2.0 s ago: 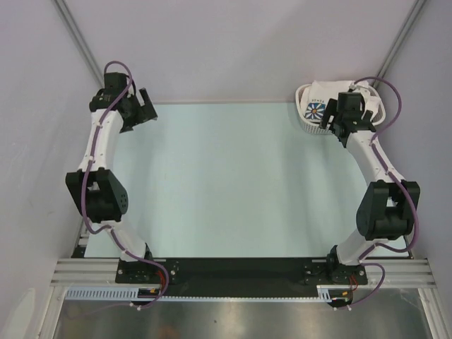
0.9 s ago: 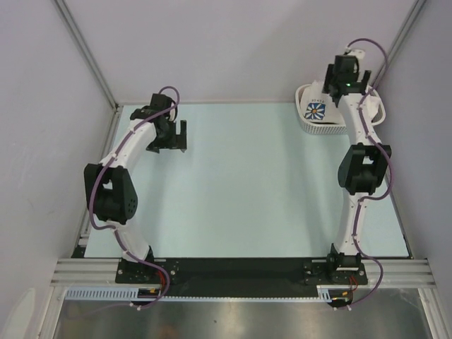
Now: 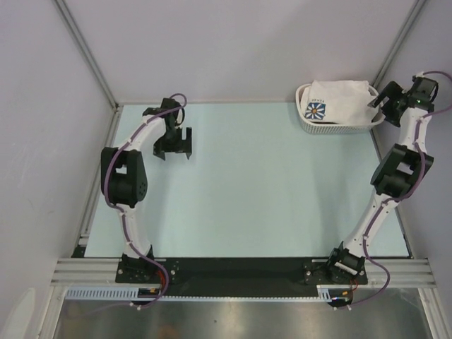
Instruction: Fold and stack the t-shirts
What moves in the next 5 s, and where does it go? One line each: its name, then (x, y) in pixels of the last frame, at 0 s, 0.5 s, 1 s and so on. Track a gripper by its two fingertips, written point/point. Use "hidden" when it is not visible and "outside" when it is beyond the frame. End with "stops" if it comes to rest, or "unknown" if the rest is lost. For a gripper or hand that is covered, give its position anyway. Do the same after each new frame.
white t-shirt with daisy print: (339, 102) (338, 102) (330, 101) (324, 82) (319, 86) (340, 61) (340, 55) (334, 92) (334, 95) (335, 95) (317, 105)
white laundry basket: (340, 109) (339, 109) (336, 108) (327, 111) stops
black t-shirt: (338, 110) (337, 110) (333, 109) (327, 105) (326, 116) (331, 100) (329, 92) (326, 109) stops
robot's right gripper: (371, 106)/(386, 119) (355, 108)/(369, 120) (344, 110)/(344, 110) (336, 76)/(337, 76) (326, 75)/(327, 75) (343, 53)/(344, 53) (342, 47)/(343, 48) (332, 102)/(350, 108) (327, 93)/(347, 99) (329, 98)/(340, 100) (331, 86)/(331, 86)

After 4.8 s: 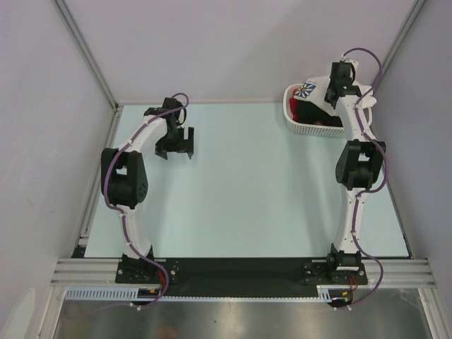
white t-shirt with daisy print: (335, 95) (298, 115) (262, 134) (219, 157) (194, 170) (192, 178) (211, 176) (240, 162) (239, 165) (241, 165) (230, 157)
robot's left gripper: (168, 158)/(190, 157) (169, 157)/(191, 157) (145, 135)/(169, 130) (118, 127)/(145, 118) (115, 131)/(141, 122) (116, 134)/(142, 125) (121, 138)/(147, 129) (137, 148)/(162, 141) (171, 174)/(193, 171) (190, 176)/(201, 175) (189, 150)/(189, 150)
robot's right gripper: (335, 99)/(335, 99) (328, 56)/(328, 56) (272, 60)/(272, 60) (200, 117)/(200, 117) (184, 128)/(184, 128) (166, 137)/(166, 137) (257, 126)/(257, 126) (256, 122)/(280, 113) (253, 133)/(281, 129) (256, 140)/(283, 137) (261, 138)/(288, 136)

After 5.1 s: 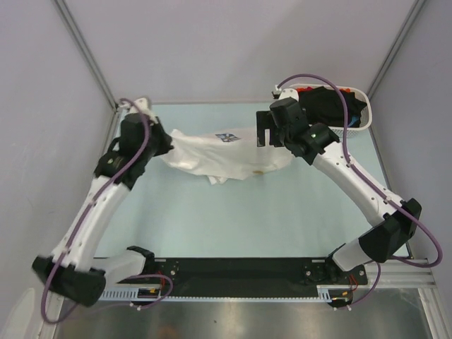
white t-shirt with daisy print: (226, 154) (150, 172) (137, 179) (180, 181) (182, 186) stops
robot's left gripper: (170, 138)/(170, 138) (78, 104)/(78, 104) (151, 50)/(151, 50) (244, 151)/(262, 151) (163, 123)/(188, 117) (150, 179)/(172, 172) (159, 184)/(179, 177) (166, 178)/(173, 176) (153, 178)/(170, 171) (155, 176)/(170, 170) (158, 174)/(168, 170)
robot's right gripper: (261, 136)/(288, 134) (252, 136)/(277, 133) (261, 141)/(285, 138) (267, 140)/(291, 138) (257, 144)/(280, 142) (250, 141)/(272, 140) (248, 138)/(270, 137) (247, 136)/(269, 135) stops

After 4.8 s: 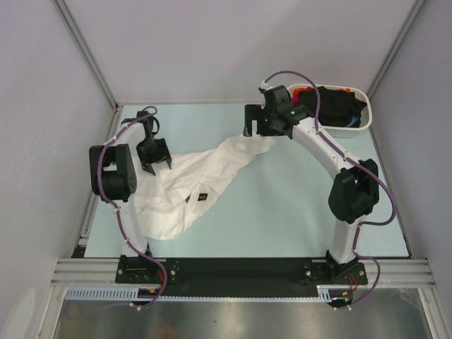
white t-shirt with daisy print: (182, 186) (182, 186) (182, 186) (182, 186) (183, 181) (177, 175) (170, 167) (166, 162) (168, 168) stops
robot's left gripper: (156, 174)/(170, 168) (164, 172)/(164, 172) (159, 171)/(164, 169) (162, 170)/(162, 170) (152, 151)/(152, 151) (137, 112)/(137, 112) (135, 89)/(135, 89) (129, 73)/(130, 73) (101, 101)/(120, 85) (131, 168)/(151, 155) (117, 162)/(139, 149)
robot's right gripper: (245, 134)/(266, 133) (245, 133)/(266, 133) (243, 133)/(265, 132) (243, 133)/(265, 132) (243, 133)/(265, 132) (243, 134)/(265, 133) (242, 139)/(263, 138) (242, 143)/(265, 141) (238, 162)/(259, 158) (197, 202)/(214, 190) (181, 214)/(197, 199)

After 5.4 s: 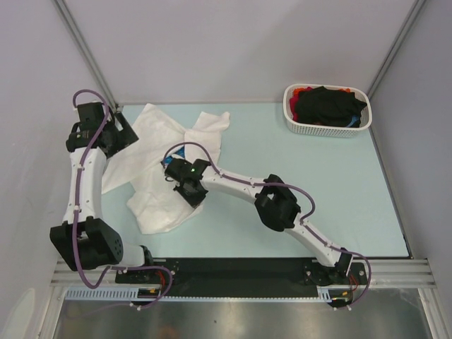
white t-shirt with daisy print: (167, 168) (179, 163) (200, 164) (212, 165) (215, 165) (215, 165) (213, 164) (209, 157) (205, 148) (199, 150) (197, 195)
robot's left gripper: (112, 154)/(134, 139) (116, 157)/(137, 143) (125, 159)/(145, 145) (146, 187)/(165, 175) (162, 214)/(183, 205) (169, 230)/(191, 225) (183, 234)/(183, 234) (159, 200)/(159, 200) (128, 146)/(128, 146) (82, 122)/(82, 122) (44, 147)/(44, 147)
robot's right gripper: (197, 205)/(197, 205) (237, 183)/(237, 183) (285, 164)/(285, 164) (264, 157)/(287, 151) (260, 200)/(280, 197) (250, 219)/(270, 214) (253, 218)/(256, 216) (265, 198)/(265, 198) (297, 133)/(297, 133) (320, 123)/(320, 123) (351, 134)/(351, 134)

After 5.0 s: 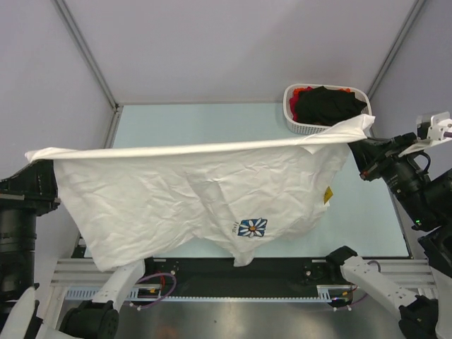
white t-shirt with daisy print: (196, 196) (212, 185) (209, 167) (208, 164) (208, 164) (208, 164) (211, 168) (214, 179) stops
robot's left gripper: (43, 149)/(43, 149) (133, 110)/(133, 110) (131, 114)/(148, 101) (139, 143)/(155, 131) (165, 166)/(165, 166) (164, 183)/(164, 183) (162, 197)/(162, 197) (161, 215)/(161, 215) (146, 198)/(166, 190) (146, 154)/(168, 145) (136, 148)/(157, 138)
robot's right gripper: (351, 133)/(351, 133) (301, 123)/(301, 123) (246, 107)/(266, 103) (262, 116)/(284, 111) (262, 156)/(262, 156) (259, 168)/(259, 168) (266, 177)/(266, 177) (275, 200)/(275, 200) (273, 169)/(274, 169) (259, 150)/(273, 147) (263, 118)/(276, 117)

